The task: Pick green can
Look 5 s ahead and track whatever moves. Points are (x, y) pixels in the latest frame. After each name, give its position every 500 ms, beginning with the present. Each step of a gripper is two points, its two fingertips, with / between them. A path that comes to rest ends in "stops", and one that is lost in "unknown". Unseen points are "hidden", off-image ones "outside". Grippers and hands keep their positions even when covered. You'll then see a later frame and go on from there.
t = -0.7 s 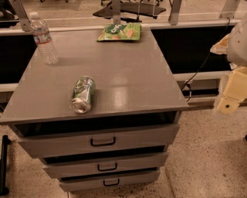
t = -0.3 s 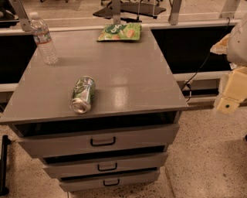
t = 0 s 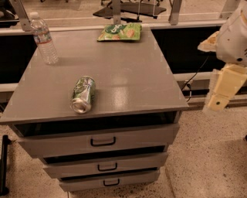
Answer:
robot gripper with yellow fingers: (198, 48)/(209, 113) (158, 44)/(179, 111) (113, 45)/(147, 114) (111, 45)/(147, 115) (93, 36)/(133, 105) (64, 29)/(108, 94) (44, 41)/(90, 94) (37, 54)/(85, 96) (43, 61)/(91, 97) (50, 67)/(98, 99) (56, 76)/(100, 101)

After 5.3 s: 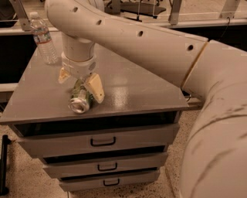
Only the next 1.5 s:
green soda can: (81, 95) (81, 94) (80, 80) (77, 59)
robot gripper with yellow fingers: (61, 82)/(100, 102) (70, 85)/(96, 98) (75, 71)/(95, 86) (77, 49)/(94, 69)

